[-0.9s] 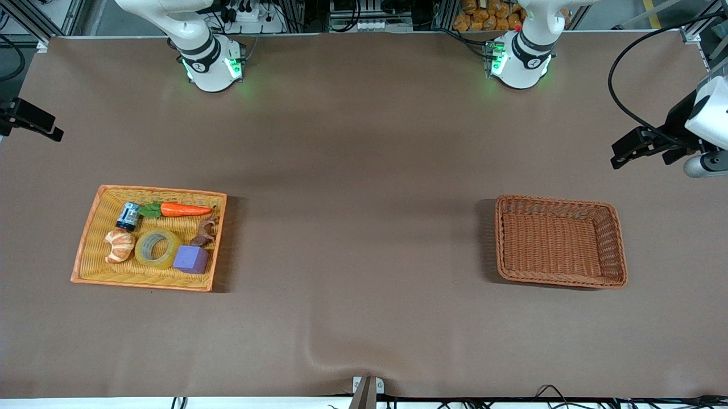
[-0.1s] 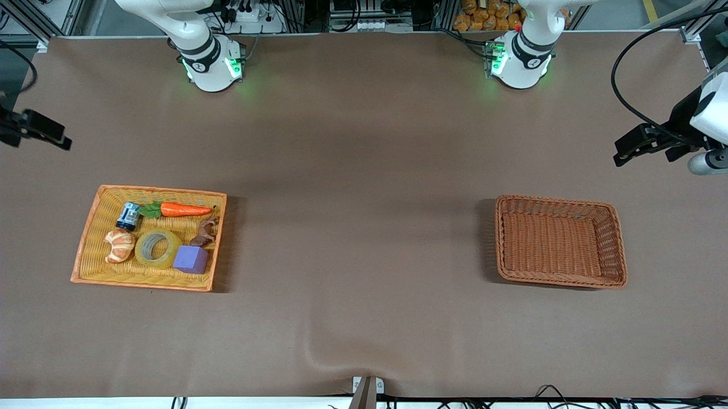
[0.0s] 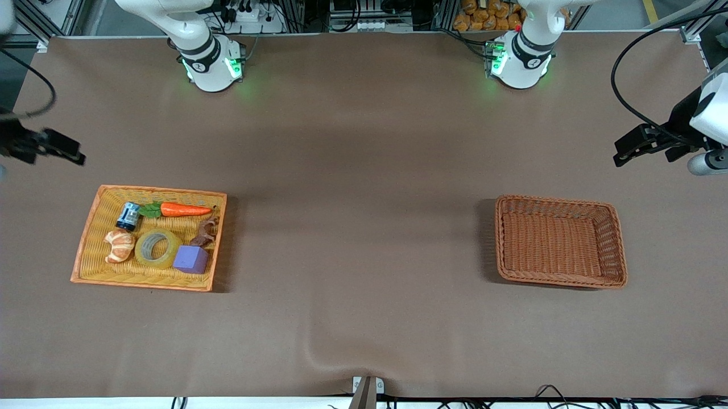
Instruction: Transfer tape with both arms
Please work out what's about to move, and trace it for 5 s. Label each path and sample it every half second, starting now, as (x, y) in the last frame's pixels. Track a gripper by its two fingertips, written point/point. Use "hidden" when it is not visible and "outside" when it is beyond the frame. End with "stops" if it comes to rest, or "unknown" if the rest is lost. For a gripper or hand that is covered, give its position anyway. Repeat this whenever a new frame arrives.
yellow tape roll: (158, 248) (158, 248) (158, 248) (158, 248) (158, 248) (155, 247) (183, 243) (261, 234) (340, 225) (394, 215) (394, 215)
robot's left gripper: (618, 163)/(665, 158) (615, 165)/(663, 162) (614, 166)/(662, 164) (615, 166)/(662, 164) (615, 166)/(662, 164) (614, 168)/(661, 165) (613, 168)/(660, 166) (611, 171)/(657, 169) (610, 172)/(656, 170) (597, 180)/(641, 179) (511, 195)/(551, 198)
robot's right gripper: (37, 160)/(82, 161) (121, 225)/(156, 213) (146, 246)/(175, 230) (153, 247)/(180, 231) (168, 241)/(177, 236) (161, 238)/(167, 233) (194, 227)/(202, 222) (328, 208)/(336, 207) (395, 214)/(402, 213) (369, 212)/(395, 208) (249, 214)/(288, 207)

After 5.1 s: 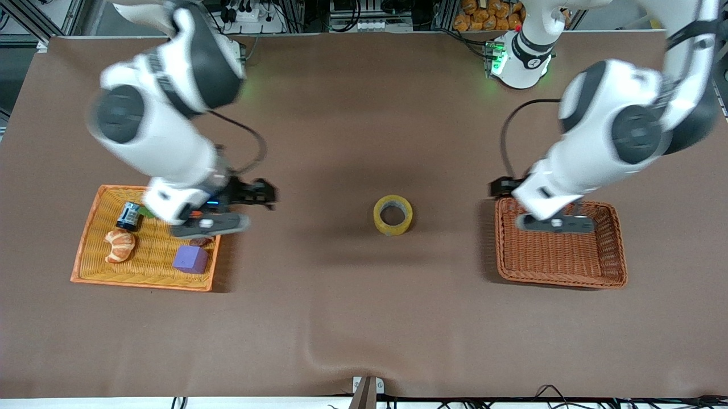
yellow tape roll: (394, 215) (394, 215) (398, 220) (402, 225) (459, 233) (542, 239) (555, 238) stops
robot's left gripper: (495, 196)/(535, 199) (406, 210)/(440, 208) (394, 215)/(421, 213) (402, 216)/(412, 215) (464, 235)/(472, 234) (567, 238)/(575, 238) (568, 241)/(582, 241) (608, 232)/(650, 235) (619, 176)/(668, 174) (619, 162)/(668, 159) (617, 158)/(667, 155)
robot's right gripper: (227, 213)/(268, 206) (111, 190)/(153, 183) (50, 154)/(95, 152) (7, 146)/(54, 145) (16, 142)/(62, 142) (14, 142)/(62, 142) stops

